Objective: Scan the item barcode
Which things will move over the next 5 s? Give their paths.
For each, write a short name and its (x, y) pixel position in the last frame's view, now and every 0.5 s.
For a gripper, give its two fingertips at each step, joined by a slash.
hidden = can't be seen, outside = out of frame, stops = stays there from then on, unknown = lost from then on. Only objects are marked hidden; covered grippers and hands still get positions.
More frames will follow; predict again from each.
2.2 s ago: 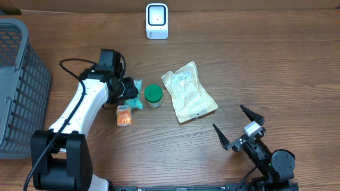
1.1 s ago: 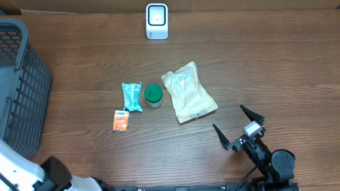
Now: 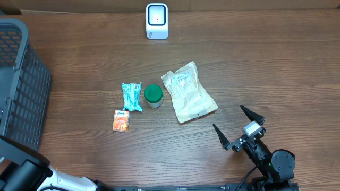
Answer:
robot's left gripper: outside outside/(0, 127) outside outside outside outside/(6, 129) outside/(7, 136) (4, 144)/(4, 144) outside (64, 55)/(64, 55) (110, 83)/(110, 83)

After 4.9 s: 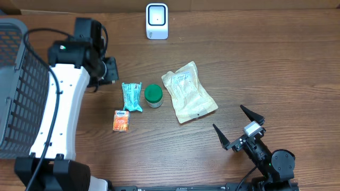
robot's left gripper: (108, 77)/(108, 77) (111, 88)/(112, 88) (112, 90)/(115, 90) (104, 92)/(123, 89) (75, 57)/(106, 51) (4, 57)/(35, 38) outside/(27, 49) stops

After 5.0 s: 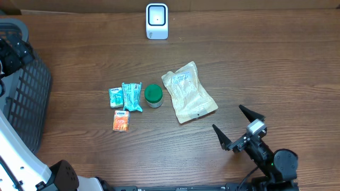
beige snack pouch: (189, 93) (189, 93) (189, 93) (189, 93) (189, 93) (189, 93) (190, 93) (193, 87) stops
robot's right gripper: (212, 128)/(235, 109) (214, 98)/(239, 79) (202, 74)/(223, 64) (189, 87)/(208, 80) (175, 105)/(193, 94) (168, 111)/(185, 100) (175, 117)/(191, 105) (187, 112)/(195, 106) (195, 108)/(195, 108) (199, 97)/(202, 96) (190, 95)/(205, 93)

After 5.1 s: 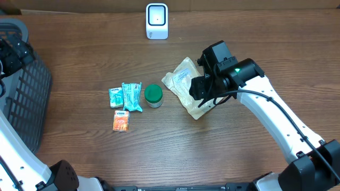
beige snack pouch: (193, 89) (193, 89) (193, 89) (193, 89) (193, 89) (193, 89) (192, 89) (198, 90) (220, 88) (222, 91) (222, 95)
robot's left gripper: outside/(27, 51) outside/(27, 50) outside/(27, 50) (54, 46)/(70, 31) (131, 42)/(151, 37) (130, 41)/(152, 36) (129, 41)/(153, 36) (129, 40)/(153, 35) (126, 40)/(151, 34) (121, 39)/(146, 33) (117, 39)/(142, 32)
robot's right gripper: (190, 95)/(205, 93) (190, 94)/(206, 92) (212, 75)/(230, 77) (220, 73)/(240, 75) (206, 74)/(222, 73) (198, 80)/(211, 78) (193, 87)/(198, 85) (197, 83)/(197, 83) (226, 74)/(226, 74) (233, 86)/(233, 86) (193, 97)/(200, 95)

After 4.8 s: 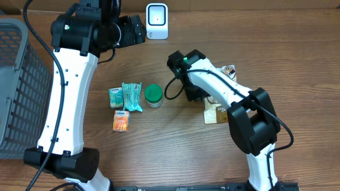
robot's left gripper: (117, 39)/(142, 32) (126, 40)/(149, 34) (182, 69)/(182, 69) (203, 87)/(203, 87) (208, 91)/(208, 91) (210, 94)/(210, 94) (209, 97)/(209, 97) (209, 99)/(209, 99) (205, 102)/(205, 102) (197, 81)/(197, 81) (226, 89)/(226, 89)
robot's right gripper: (204, 99)/(210, 96) (213, 63)/(231, 64) (241, 73)/(257, 78) (236, 83)/(250, 87) (235, 82)/(250, 86) (236, 80)/(250, 84) (235, 82)/(248, 86) (235, 83)/(245, 87) (237, 82)/(246, 85) (237, 80)/(246, 84) (241, 80)/(250, 84)

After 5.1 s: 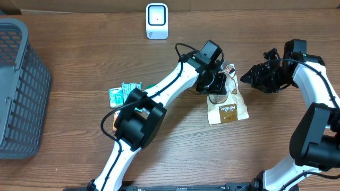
beige snack pouch: (224, 94) (218, 98) (215, 100) (200, 99) (200, 99) (203, 100) (205, 100) (208, 102) (209, 102) (210, 100) (216, 96)
robot's left gripper: (223, 93)/(224, 93) (214, 101)/(214, 101) (210, 102)/(210, 102) (195, 98)/(195, 98) (192, 91)/(192, 91) (188, 98)/(188, 98) (193, 92)/(193, 92) (198, 98)/(198, 99) (198, 99)/(198, 99) (197, 98)/(197, 98) (192, 95)/(192, 95)
robot's right gripper: (241, 80)/(250, 84) (241, 80)/(250, 85) (233, 85)/(241, 89) (226, 92)/(232, 95) (224, 92)/(231, 96) (224, 93)/(231, 96) (224, 92)/(231, 95) (224, 93)/(231, 96) (220, 97)/(225, 100) (206, 104)/(207, 105) (220, 103)/(220, 103)

